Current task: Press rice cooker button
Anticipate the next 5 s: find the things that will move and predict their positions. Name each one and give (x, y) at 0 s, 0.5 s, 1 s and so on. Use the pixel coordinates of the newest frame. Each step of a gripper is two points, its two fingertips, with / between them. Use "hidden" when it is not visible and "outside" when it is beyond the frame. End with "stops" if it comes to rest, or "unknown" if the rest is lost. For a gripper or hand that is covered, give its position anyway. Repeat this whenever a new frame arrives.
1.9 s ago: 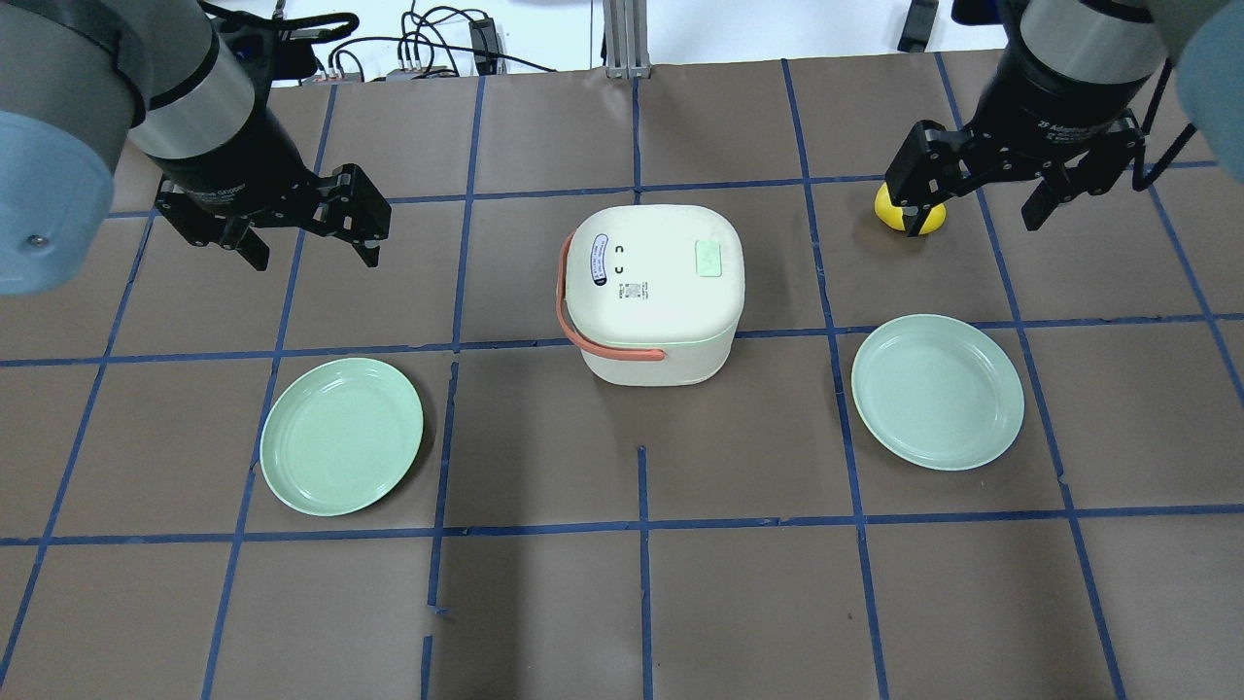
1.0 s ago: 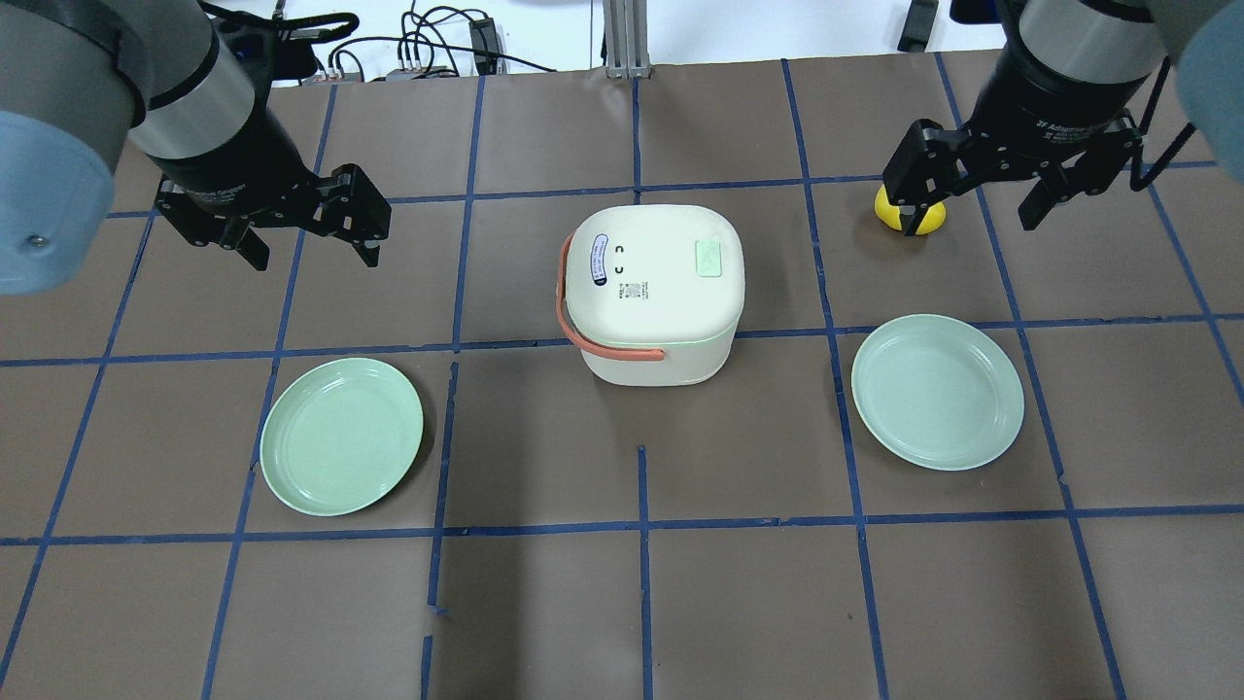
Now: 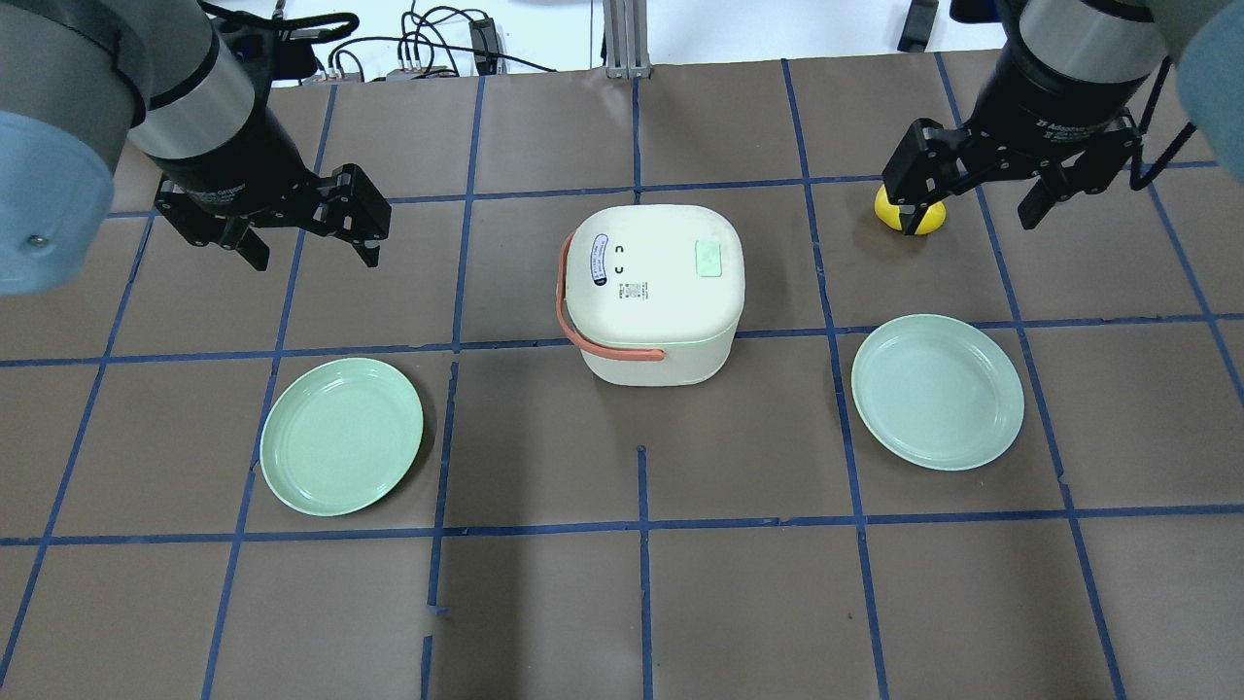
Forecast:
robot's right gripper: (911, 225)/(1021, 220) (921, 215)/(1020, 210) (953, 194)/(975, 194) (949, 180)/(950, 180) (916, 174)/(916, 174) (850, 197)/(850, 197) (813, 222)/(814, 222) (771, 239)/(772, 239) (741, 241)/(742, 241) stops

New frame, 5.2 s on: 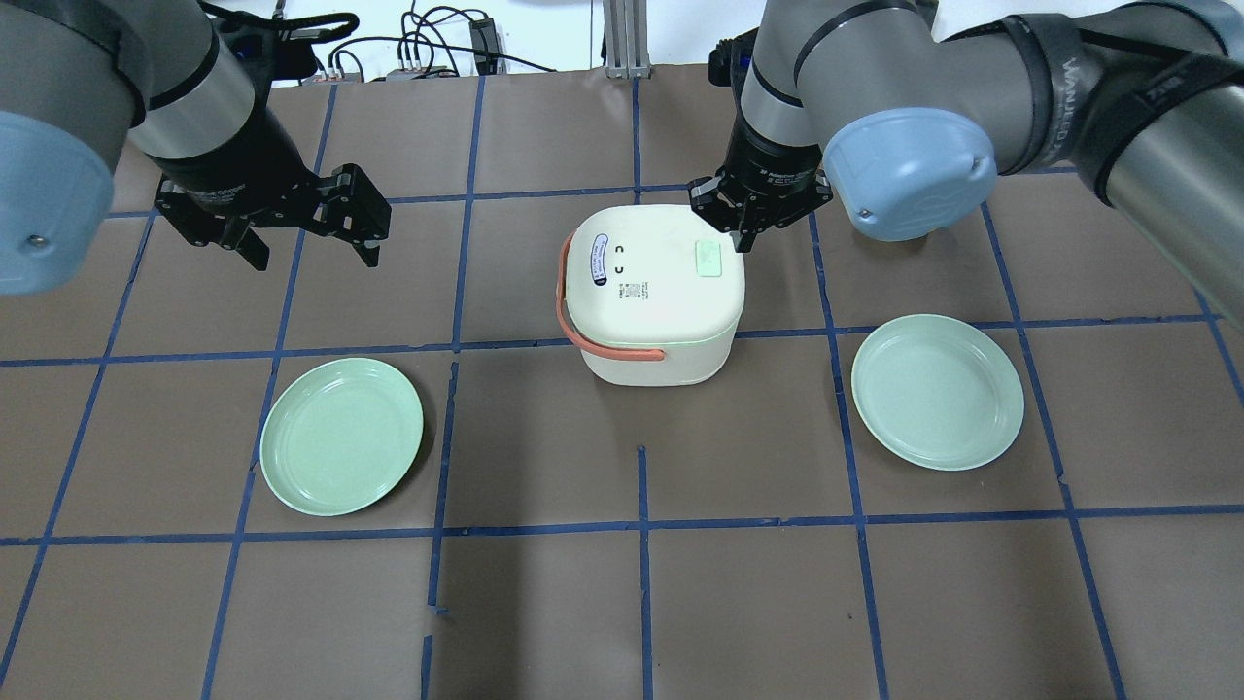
robot's right gripper: (741, 246)/(742, 246) (729, 255)/(730, 255) (713, 262)/(714, 262) (709, 267)/(710, 267) (709, 270)/(710, 269) (711, 262)/(711, 262) (721, 260)/(722, 260) (753, 230)/(761, 229) (808, 162)/(877, 157) (885, 116)/(990, 113) (903, 141)/(1007, 142)

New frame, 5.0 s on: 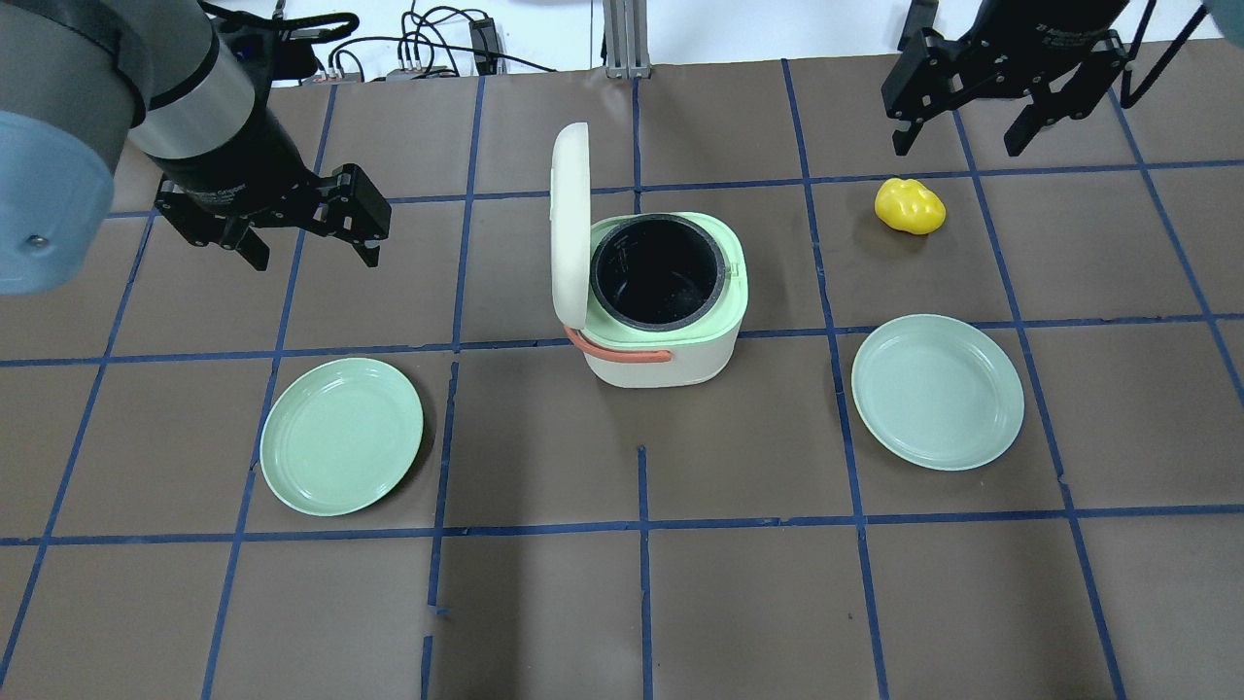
robot's right gripper: (903, 147)/(1006, 147) (890, 185)/(994, 185) (876, 201)/(978, 198) (893, 189)/(998, 184) (889, 187)/(994, 184) (889, 185)/(994, 183) (892, 175)/(996, 172) (890, 191)/(993, 188) (891, 205)/(994, 202) (888, 214)/(991, 211) (891, 202)/(995, 198)

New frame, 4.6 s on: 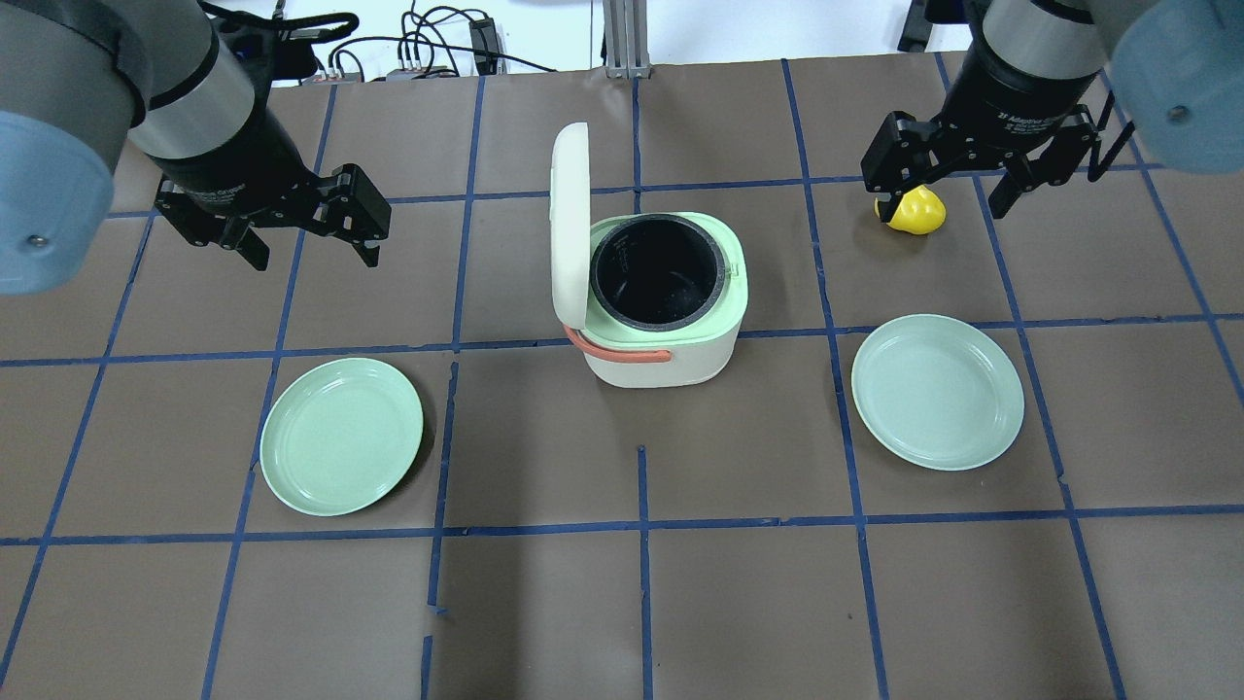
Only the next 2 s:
robot's right gripper: (888, 213)/(991, 210) (894, 196)/(999, 192) (902, 183)/(1009, 179) stops

